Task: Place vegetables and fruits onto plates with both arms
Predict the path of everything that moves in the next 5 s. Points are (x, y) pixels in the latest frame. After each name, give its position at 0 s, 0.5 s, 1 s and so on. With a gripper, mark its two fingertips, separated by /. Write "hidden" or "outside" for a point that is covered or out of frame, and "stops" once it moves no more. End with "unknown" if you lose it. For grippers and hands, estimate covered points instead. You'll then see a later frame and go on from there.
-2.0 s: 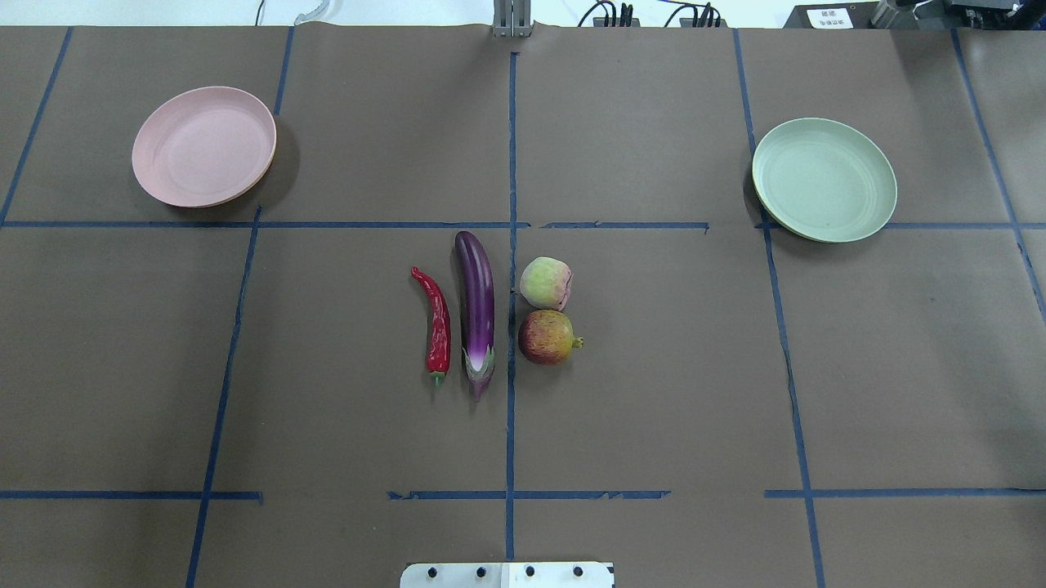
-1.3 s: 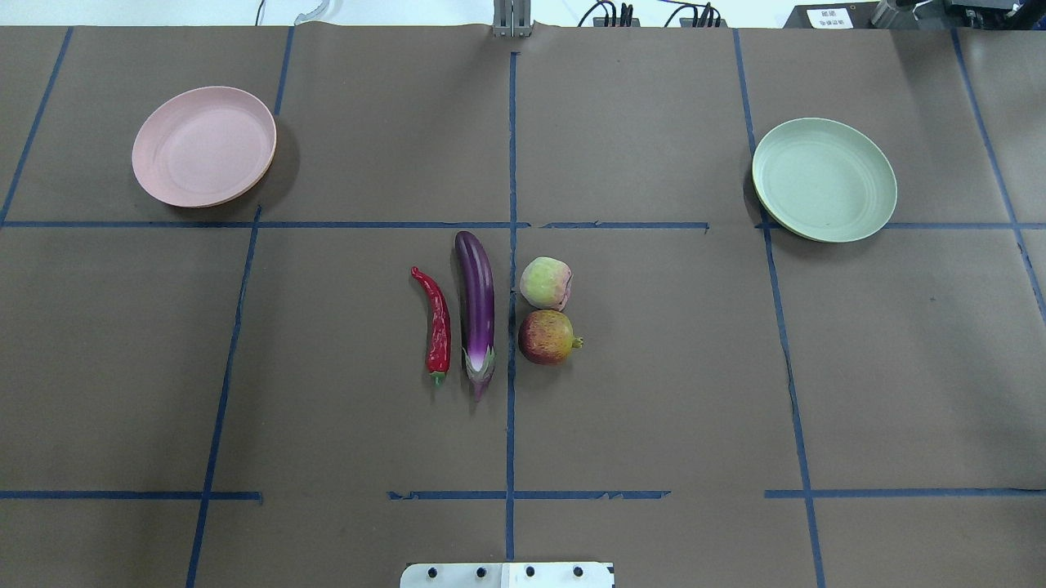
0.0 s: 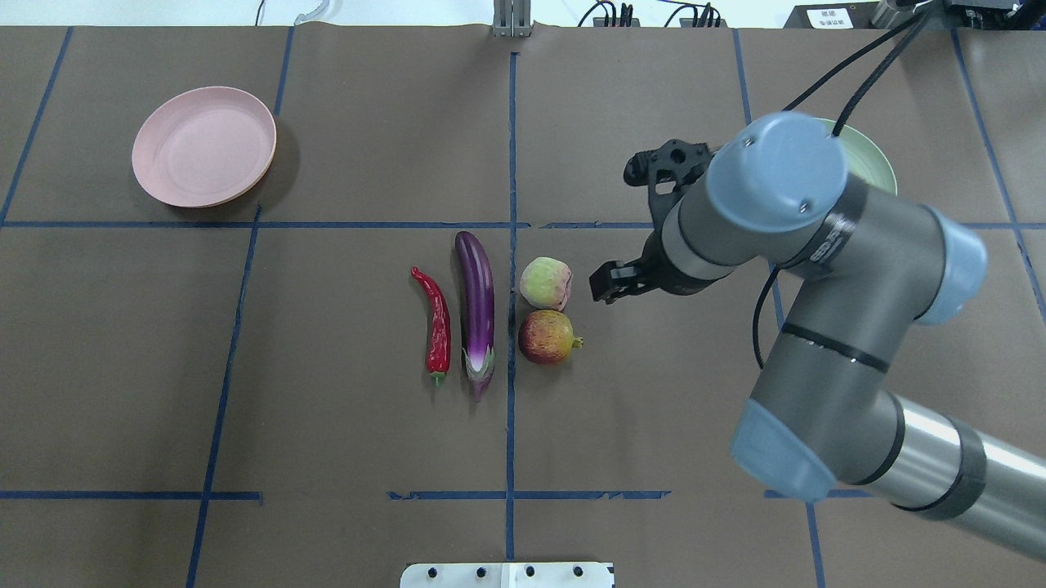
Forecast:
red pomegranate: (547, 336) (547, 336) (547, 336) (547, 336) (545, 334) (559, 298) (664, 221) (796, 174) (847, 189) (831, 209) (823, 209)
robot's right gripper: (609, 295)/(676, 282) (535, 317)/(602, 310) (510, 324)/(574, 315) (514, 336)/(575, 326) (513, 338)/(565, 329) (518, 302)/(574, 295) (629, 212)/(684, 199) (775, 172)/(818, 155) (831, 186)/(872, 168) (798, 166)/(845, 146) (644, 184)/(700, 175)

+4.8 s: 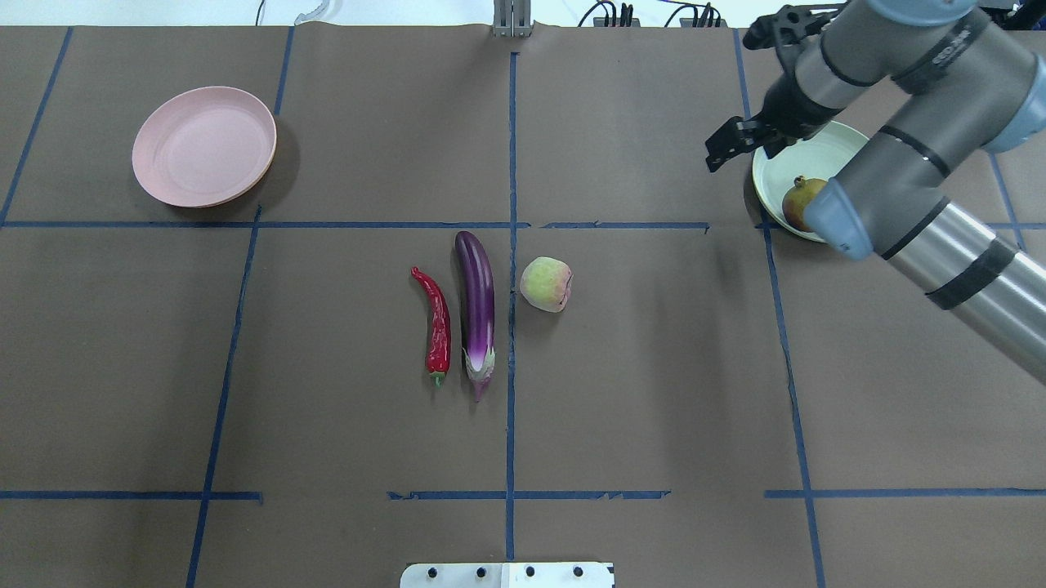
red pomegranate: (811, 204) (833, 212) (834, 212) stops
green-pink peach: (546, 284) (546, 284) (546, 284) (546, 284) hidden hidden (597, 196) (728, 140) (768, 154) (805, 170) (791, 175)
robot's right gripper: (707, 169)/(759, 156) (539, 225)/(600, 225) (496, 270)/(558, 274) (503, 279)/(564, 281) (511, 280)/(570, 279) (513, 278)/(562, 276) (557, 212)/(600, 205) (707, 139)/(747, 126) (794, 153)/(828, 139) (830, 136)/(880, 116) (969, 120)/(1022, 113)

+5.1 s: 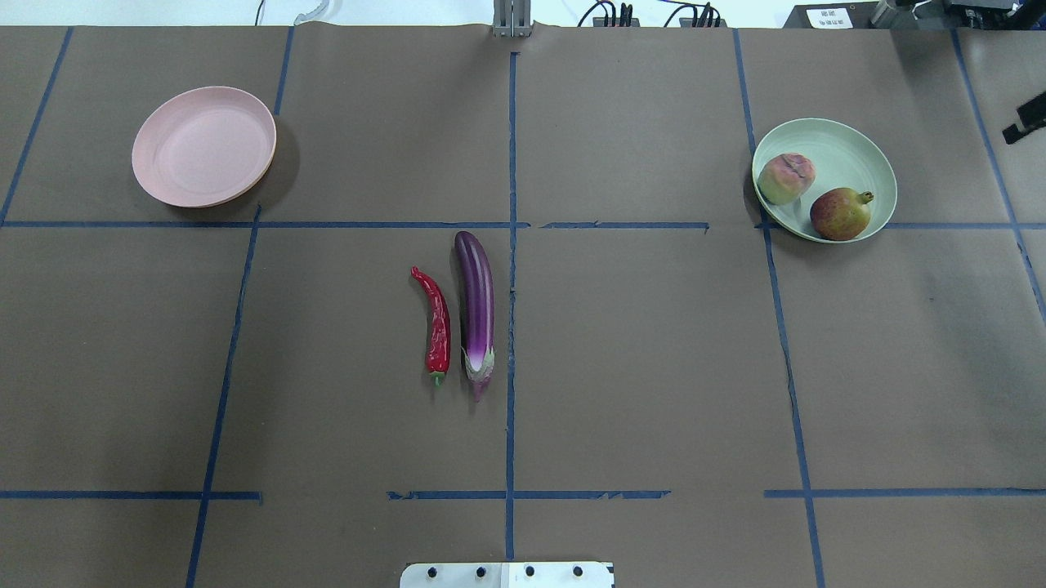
purple eggplant: (476, 312) (476, 312) (476, 312) (476, 312) (476, 312) (486, 309) (444, 248) (298, 161) (237, 160) (222, 158) (212, 157)
robot's left gripper: outside outside (73, 217)/(136, 225) (317, 294)/(381, 289) (444, 306)/(503, 298) (469, 313)/(510, 308) (442, 252)/(466, 247) (296, 168)/(321, 165) (232, 167)/(252, 168) (204, 162)/(226, 162) (210, 143)/(267, 140)
robot's right gripper: (1005, 140)/outside outside outside outside outside outside outside outside outside stops

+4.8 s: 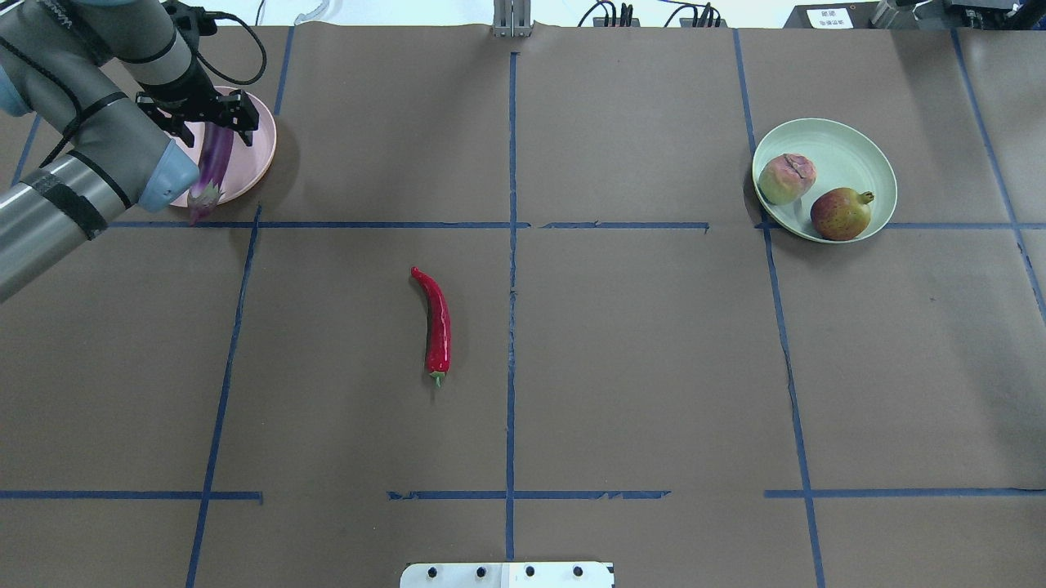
red chili pepper: (435, 325) (435, 325) (435, 325) (435, 325) (427, 311) (412, 282) (397, 253) (345, 220) (265, 184) (184, 148) (178, 145)
robot's left gripper: (201, 149)/(249, 148) (254, 166)/(316, 160) (343, 255)/(406, 251) (379, 307)/(441, 306) (397, 333)/(458, 332) (419, 341)/(454, 340) (425, 322)/(440, 321) (297, 185)/(312, 182) (189, 135)/(206, 134) (169, 131)/(200, 132) (110, 134)/(174, 140)

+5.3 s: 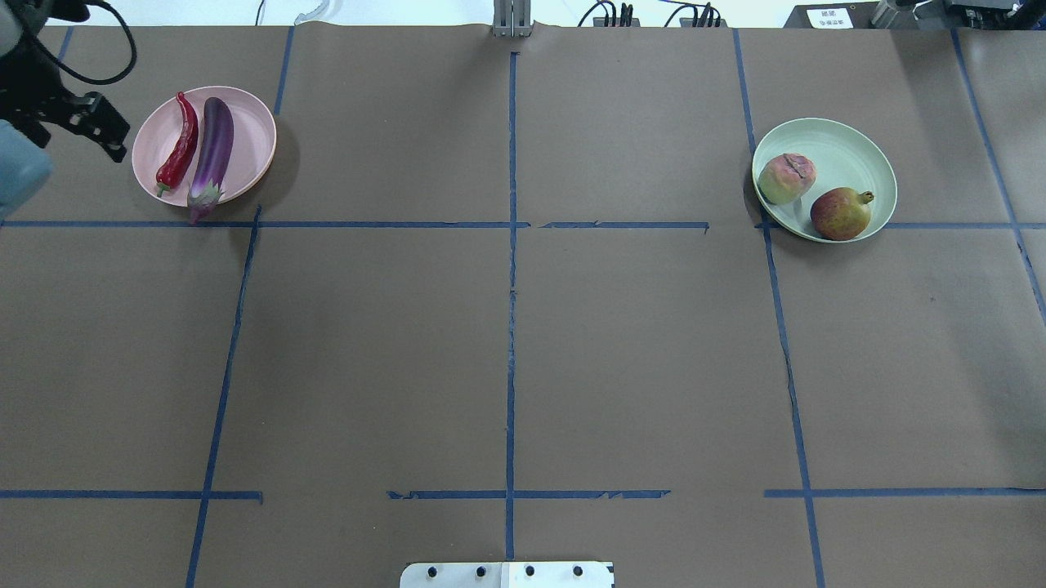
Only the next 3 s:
robot's left gripper: (44, 150)/(115, 164) outside outside outside outside outside outside

